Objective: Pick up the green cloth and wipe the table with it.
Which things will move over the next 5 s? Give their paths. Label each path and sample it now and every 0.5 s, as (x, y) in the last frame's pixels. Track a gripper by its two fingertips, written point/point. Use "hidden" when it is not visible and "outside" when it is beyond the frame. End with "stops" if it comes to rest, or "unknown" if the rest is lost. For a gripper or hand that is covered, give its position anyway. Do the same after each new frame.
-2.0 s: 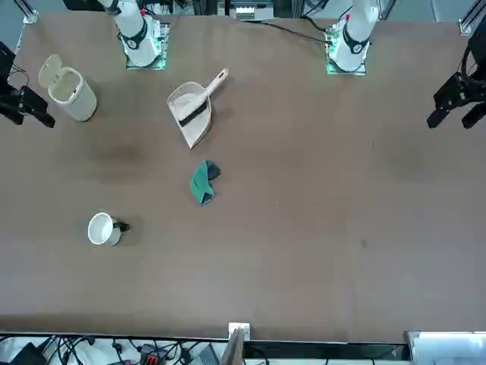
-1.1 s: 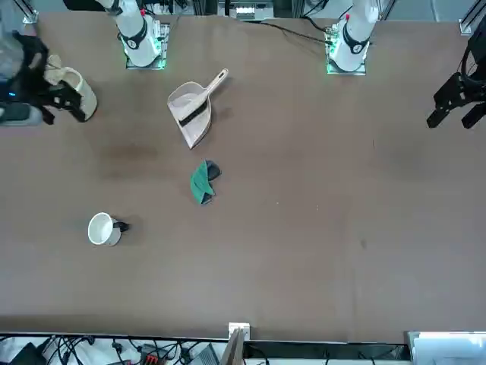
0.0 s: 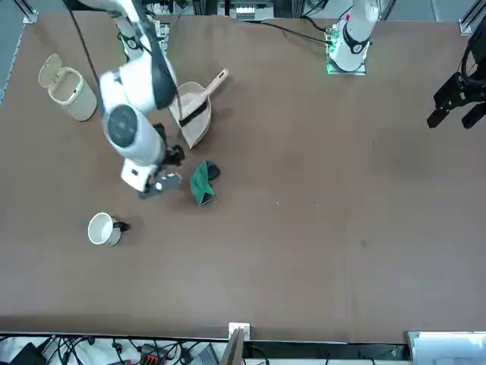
green cloth: (204, 182) (204, 182) (204, 182) (204, 182) (203, 182) (160, 178) (119, 161) (106, 154) (126, 155) (144, 153) (150, 151)
left gripper: (181, 163)/(162, 165) (207, 174)/(191, 176) (208, 179)/(196, 181) (204, 181)/(199, 181) (202, 179)/(197, 180) (162, 171)/(157, 172) (121, 156)/(116, 157) (106, 151)/(102, 151) (126, 152)/(122, 153) (143, 152)/(138, 152) (148, 151)/(143, 152)

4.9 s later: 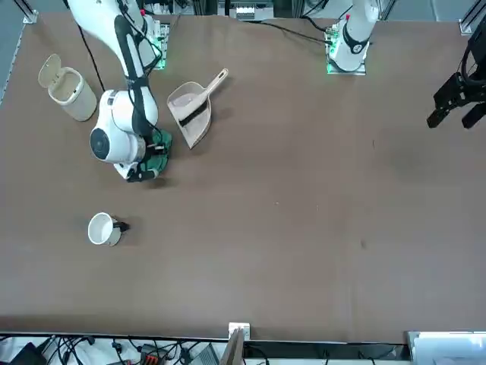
green cloth: (156, 151) (131, 151) (109, 151) (132, 151) (148, 150) (140, 153) (123, 162) (138, 174) (158, 181) (181, 187) (192, 190)
left gripper: (154, 151)/(150, 152) (128, 151)/(123, 152) (106, 151)/(101, 151) (130, 151)/(126, 152) (147, 151)/(143, 151) (137, 153)/(133, 154) (118, 160)/(114, 160) (134, 168)/(130, 168) (157, 172)/(152, 173) (181, 178)/(176, 179) (192, 181)/(188, 182)

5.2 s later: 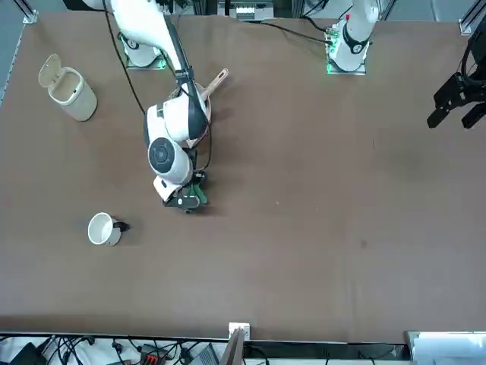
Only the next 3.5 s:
left gripper: (196, 182)/(191, 183) (203, 181)/(188, 182) (173, 175)/(151, 175) (144, 168)/(114, 168) (114, 159)/(84, 159) (96, 155)/(66, 154) (86, 145)/(56, 144) (84, 134)/(54, 134)

